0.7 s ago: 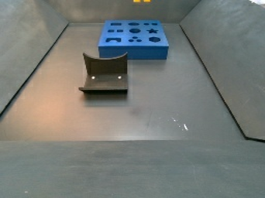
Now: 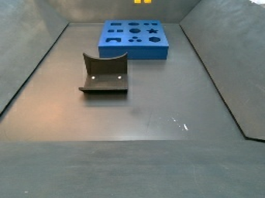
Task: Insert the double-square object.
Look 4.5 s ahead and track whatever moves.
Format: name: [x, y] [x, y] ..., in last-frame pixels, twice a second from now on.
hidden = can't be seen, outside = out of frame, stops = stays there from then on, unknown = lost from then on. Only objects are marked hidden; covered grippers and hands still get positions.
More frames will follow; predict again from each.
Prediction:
yellow double-square peg: [142, 2] [137, 3] [132, 4] [124, 4] [115, 5] [110, 8] [110, 12] [113, 13] stops

